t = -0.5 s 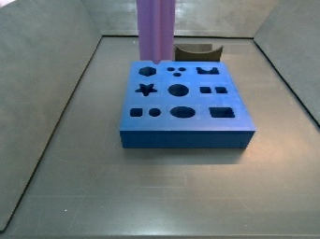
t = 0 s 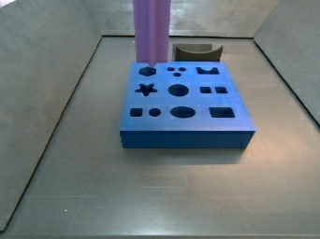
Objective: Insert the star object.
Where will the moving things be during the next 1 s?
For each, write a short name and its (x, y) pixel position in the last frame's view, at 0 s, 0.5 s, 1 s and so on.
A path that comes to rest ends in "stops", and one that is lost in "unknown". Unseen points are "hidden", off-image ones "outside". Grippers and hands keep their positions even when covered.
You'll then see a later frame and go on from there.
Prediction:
purple star-shaped peg: (152, 30) (146, 40) (146, 49)

